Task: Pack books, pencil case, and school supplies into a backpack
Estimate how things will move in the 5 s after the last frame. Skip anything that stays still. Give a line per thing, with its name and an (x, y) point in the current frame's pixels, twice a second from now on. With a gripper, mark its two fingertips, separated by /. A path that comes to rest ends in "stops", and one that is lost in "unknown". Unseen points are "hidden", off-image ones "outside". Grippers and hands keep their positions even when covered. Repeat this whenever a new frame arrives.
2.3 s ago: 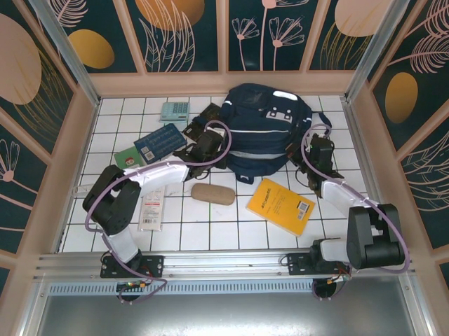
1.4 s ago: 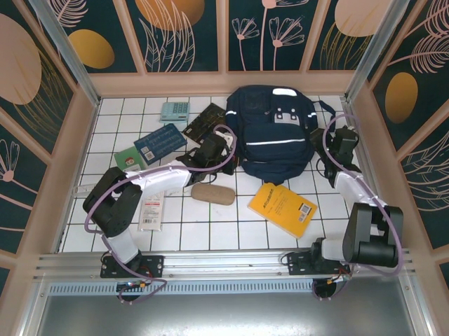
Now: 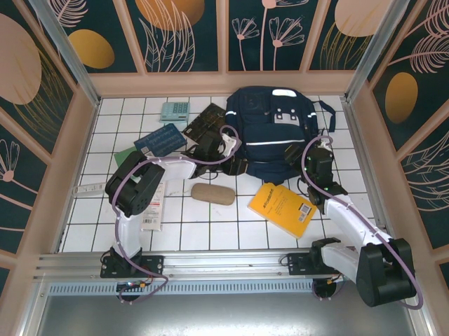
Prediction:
right gripper: (289, 145)/(284, 154) (288, 145)/(283, 155) (287, 146)/(283, 155) (286, 146)/(282, 156) (286, 147)/(281, 156) (286, 147)/(281, 157) (286, 148)/(281, 157) (281, 150)/(276, 160) (269, 151)/(264, 160) (261, 153)/(257, 161) (255, 157)/(252, 162)

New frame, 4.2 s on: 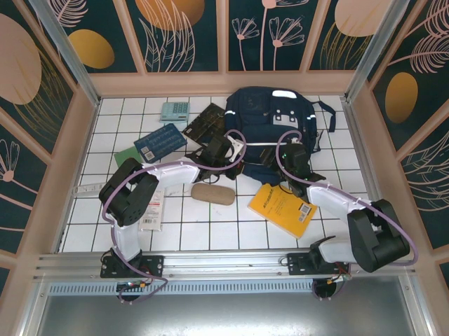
navy backpack: (271, 133) (270, 133) (270, 133) (269, 133) (269, 133) (269, 132) (266, 131) (266, 130) (269, 131) (260, 129) (256, 129)
left gripper: (243, 166)/(242, 169) (243, 166)/(242, 169) (243, 166)/(242, 169) (244, 166)/(242, 169) (244, 166)/(243, 169) (245, 166)/(243, 169) (244, 167)/(243, 170) (241, 161)/(240, 164) (236, 151)/(235, 153) (220, 142)/(218, 144) (215, 142)/(214, 145)
right gripper: (265, 150)/(260, 160) (258, 154)/(255, 161) (252, 159)/(250, 163) (260, 161)/(259, 164) (269, 157)/(268, 160) (272, 151)/(270, 154) (276, 149)/(275, 152) (284, 147)/(282, 150) (293, 143)/(291, 147) (304, 139)/(302, 142) (297, 135)/(294, 140)

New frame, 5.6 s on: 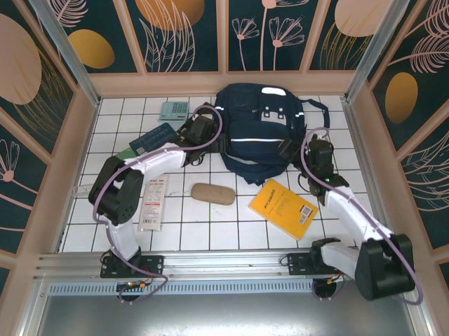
yellow book: (283, 209) (283, 209) (283, 209) (284, 207) (284, 204) (284, 202) (283, 202) (274, 204) (272, 204) (269, 205) (266, 205)
left gripper: (227, 139)/(227, 150) (244, 163)/(242, 174) (253, 189)/(251, 199) (257, 200)/(253, 211) (261, 196)/(257, 207) (263, 191)/(259, 203) (257, 196)/(253, 207) (258, 197)/(254, 208) (255, 198)/(251, 209) stops
right gripper: (283, 140)/(278, 148) (293, 168)/(288, 176) (296, 179)/(291, 187) (292, 177)/(287, 185) (290, 176)/(285, 185) (287, 176)/(282, 185) (288, 177)/(283, 187) (275, 183)/(271, 193) (273, 185)/(269, 196) (271, 189)/(268, 199) (268, 191)/(266, 198)

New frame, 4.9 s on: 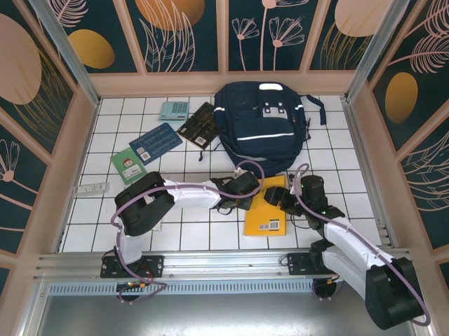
yellow book: (266, 206) (265, 204) (274, 193) (294, 181) (300, 178) (300, 179) (299, 181) (297, 182) (296, 183) (292, 182) (285, 179)
left gripper: (253, 197)/(249, 209) (253, 197)/(249, 209) (254, 192)/(250, 204) (263, 163)/(259, 173) (265, 152)/(260, 162) (267, 156)/(263, 165) (268, 153)/(263, 161) (268, 150)/(264, 157) (269, 153)/(266, 158) (270, 151)/(268, 154) (271, 141)/(269, 144)
right gripper: (267, 191)/(265, 198) (271, 192)/(269, 197) (280, 185)/(279, 189) (297, 177)/(295, 180) (302, 174)/(300, 178) (302, 174)/(300, 178) (301, 175)/(299, 179) (300, 177)/(298, 180) (299, 178)/(297, 181) (296, 177)/(294, 181) (292, 175)/(290, 178)

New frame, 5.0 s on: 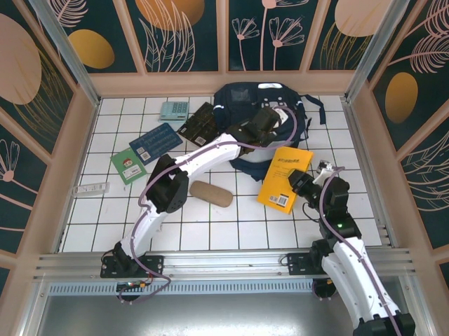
yellow book: (285, 179) (284, 168) (285, 146) (280, 132) (274, 123) hidden hidden (270, 120) hidden hidden hidden
left gripper: (272, 141)/(269, 144) (274, 134)/(271, 137) (274, 131)/(272, 134) (274, 129)/(271, 131) (274, 126)/(271, 129) (274, 126)/(271, 129) (274, 126)/(272, 129) (274, 127)/(272, 129) (274, 134)/(272, 136) (266, 133)/(262, 140) (224, 125)/(218, 135)
right gripper: (292, 174)/(290, 178) (294, 164)/(292, 167) (297, 143)/(294, 146) (291, 131)/(288, 134) (283, 125)/(280, 127) (279, 125)/(274, 129) (280, 128)/(272, 135) (283, 128)/(273, 135) (289, 135)/(279, 142) (284, 140)/(275, 150) (251, 135)/(244, 146)

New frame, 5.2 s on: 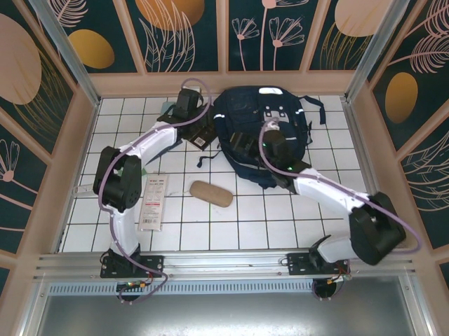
navy backpack: (262, 134) (262, 134) (262, 134) (262, 134) (267, 133) (274, 130) stops
black book: (204, 126) (204, 126) (204, 126) (205, 127) (208, 127) (215, 130) (217, 132) (216, 132) (215, 131) (211, 132) (206, 136)
left gripper: (205, 122)/(199, 133) (194, 116)/(191, 129) (194, 118)/(191, 133) (197, 122)/(192, 136) (198, 121)/(194, 134) (203, 132)/(199, 144) (208, 122)/(206, 135) (208, 125)/(205, 138) (207, 129)/(204, 142) (202, 138)/(199, 150) (197, 146)/(194, 158)
right gripper: (236, 132)/(230, 144) (214, 125)/(210, 138) (207, 127)/(202, 140) (204, 130)/(199, 143) (207, 129)/(202, 141) (217, 129)/(213, 141) (226, 128)/(223, 141) (226, 128)/(222, 141) (221, 129)/(218, 142) (218, 129)/(215, 141) (214, 135)/(210, 148)

